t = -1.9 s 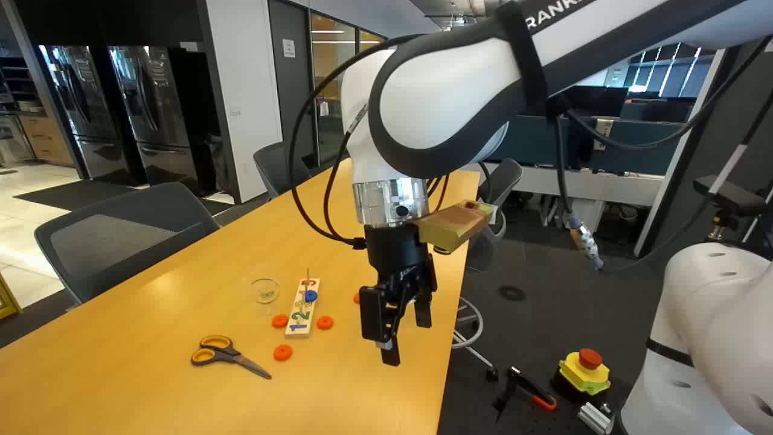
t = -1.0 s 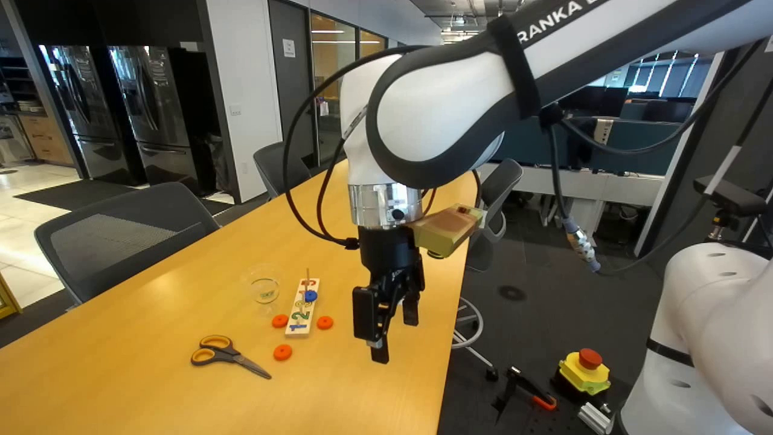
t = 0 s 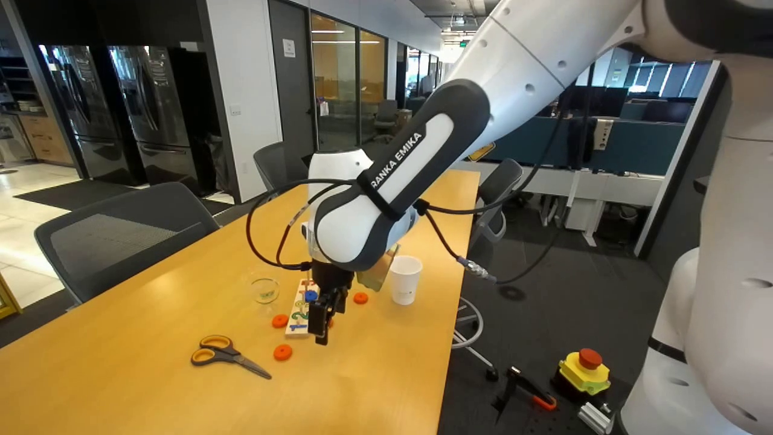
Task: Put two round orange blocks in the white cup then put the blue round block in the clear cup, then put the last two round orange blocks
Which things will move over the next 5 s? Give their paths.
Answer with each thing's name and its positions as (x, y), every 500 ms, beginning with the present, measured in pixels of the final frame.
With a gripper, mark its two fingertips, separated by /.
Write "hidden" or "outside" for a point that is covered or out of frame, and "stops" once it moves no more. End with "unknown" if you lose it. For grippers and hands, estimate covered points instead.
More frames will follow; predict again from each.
round orange block: (325, 323) (325, 323) (325, 323) (325, 323) (325, 323) (326, 321) (327, 308) (342, 287) (371, 269) (398, 252) (408, 258)
gripper: (339, 312)/(323, 342) (337, 312)/(326, 338) (331, 309)/(320, 333) (331, 306)/(322, 330) (332, 308)/(324, 332) (328, 314)/(322, 330) (330, 312)/(325, 323) (343, 270)/(334, 278) (382, 245)/(369, 251) (405, 250)/(391, 254) (415, 257)/(401, 261)

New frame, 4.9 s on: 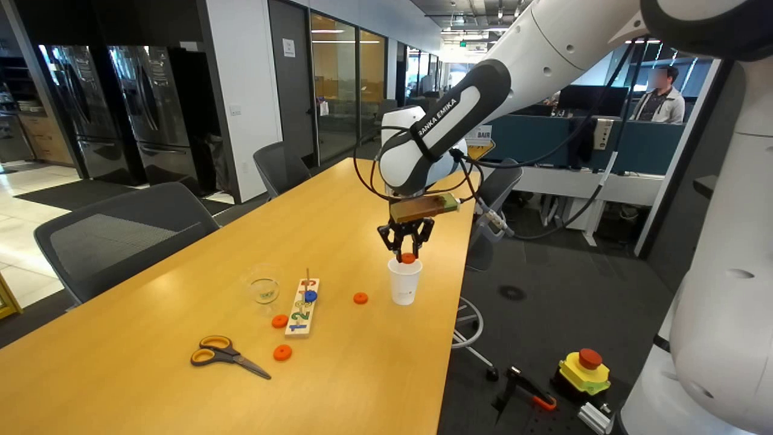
gripper: (415, 256)/(401, 260) (417, 262)/(402, 266) (416, 263)/(401, 267) (414, 259)/(397, 263) (411, 248)/(380, 255) (385, 252)/(356, 264) (376, 276)/(358, 293) (366, 287)/(358, 306) stops

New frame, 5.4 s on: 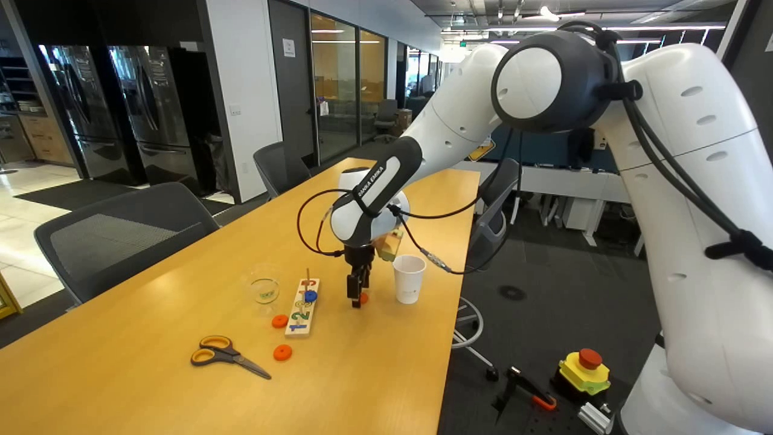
round orange block: (360, 297) (360, 297) (359, 285) (371, 256) (391, 244) (399, 255) (405, 264) (406, 263) (409, 262) hidden hidden
gripper: (366, 287)/(358, 306) (363, 295)/(359, 304) (360, 286)/(355, 294) (372, 250)/(365, 256) (402, 239)/(393, 243) (410, 253)/(400, 257) (411, 264)/(400, 268) (411, 260)/(400, 264) (418, 257)/(403, 262) (416, 251)/(392, 260) (392, 261)/(367, 272)

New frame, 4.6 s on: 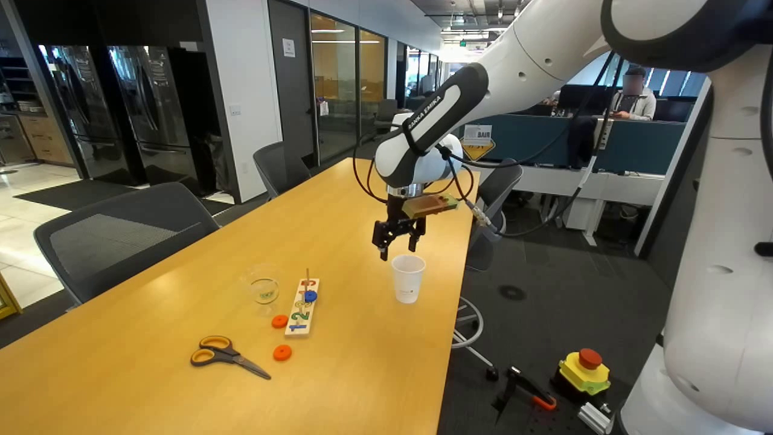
gripper: (412, 251)/(386, 259) (387, 266)/(363, 279) (364, 285)/(348, 308) (339, 279)/(329, 302) (325, 287)/(318, 308) (317, 286)/(309, 307) (317, 284)/(310, 304) (321, 284)/(315, 303) (318, 285)/(313, 304) (315, 287)/(311, 300) (314, 287)/(311, 296)

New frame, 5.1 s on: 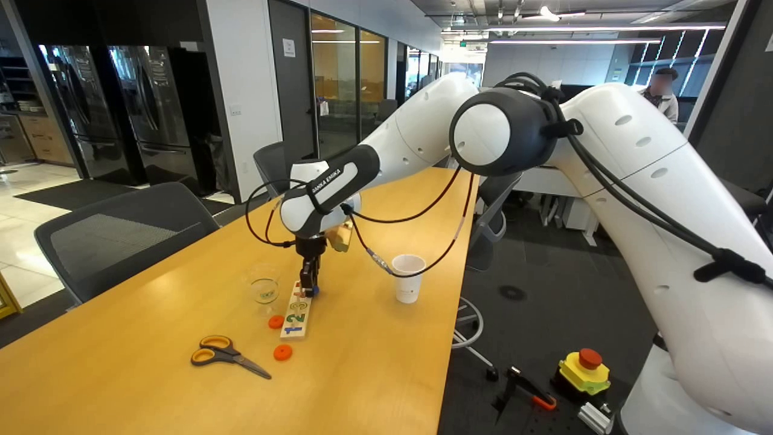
round blue block: (313, 290) (317, 274) (303, 268) (280, 267) (271, 271) (264, 277) (263, 297) (266, 305) stops
gripper: (314, 286)/(312, 295) (323, 270)/(319, 279) (308, 255)/(302, 265) (282, 261)/(274, 270) (275, 267)/(267, 277) (268, 268)/(259, 277) (269, 269)/(259, 279) (275, 258)/(253, 275) (283, 260)/(257, 276) (287, 296)/(256, 313) (280, 323)/(245, 341)

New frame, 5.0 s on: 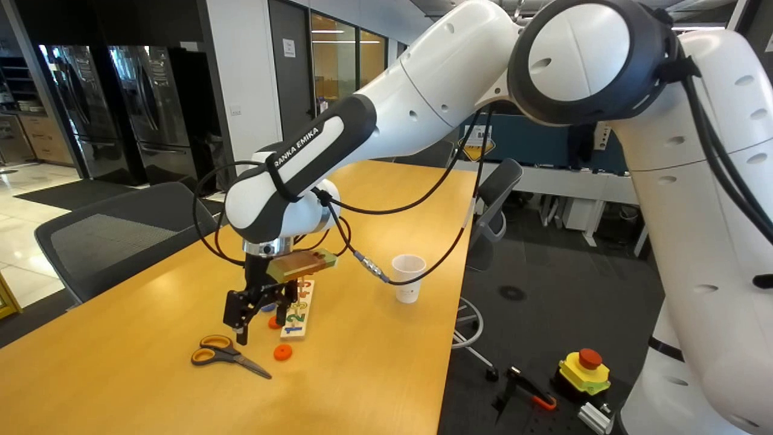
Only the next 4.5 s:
gripper: (280, 323)/(245, 341) (281, 336)/(253, 358) (281, 330)/(260, 354) (279, 316)/(262, 341) (283, 312)/(268, 338) (282, 310)/(266, 336) stops

